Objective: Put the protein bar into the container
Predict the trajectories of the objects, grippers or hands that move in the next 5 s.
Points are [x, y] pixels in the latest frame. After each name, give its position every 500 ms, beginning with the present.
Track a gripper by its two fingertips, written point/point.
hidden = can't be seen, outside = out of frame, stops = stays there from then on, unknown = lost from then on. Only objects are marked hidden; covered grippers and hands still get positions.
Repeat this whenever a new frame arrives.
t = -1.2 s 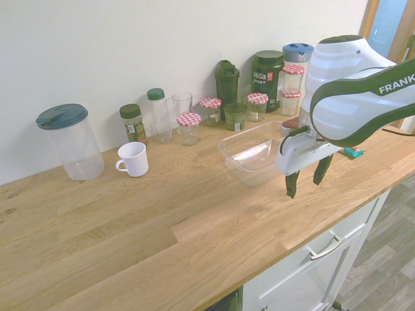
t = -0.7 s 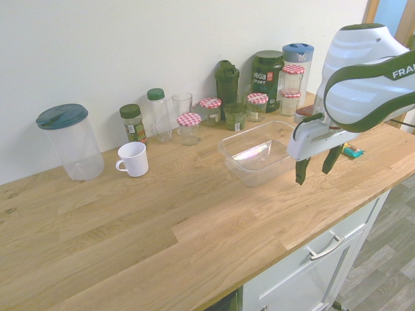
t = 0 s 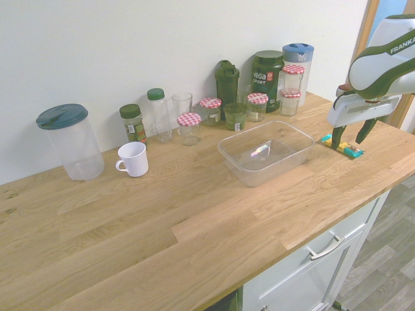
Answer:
yellow and teal protein bar: [342, 147] [342, 147] [342, 147] [342, 147] [342, 147] [341, 136] [340, 119] [304, 111] [283, 129] [279, 144] [281, 151]
robot gripper: [334, 149]/[358, 143] [334, 143]/[356, 137] [329, 145]/[351, 139] [328, 147]/[348, 140] [327, 149]/[345, 143] [330, 139]/[343, 133] [332, 121]/[343, 117] [296, 114]/[308, 108] [276, 133]/[286, 126] [272, 148]/[282, 141] [273, 155]/[283, 149]

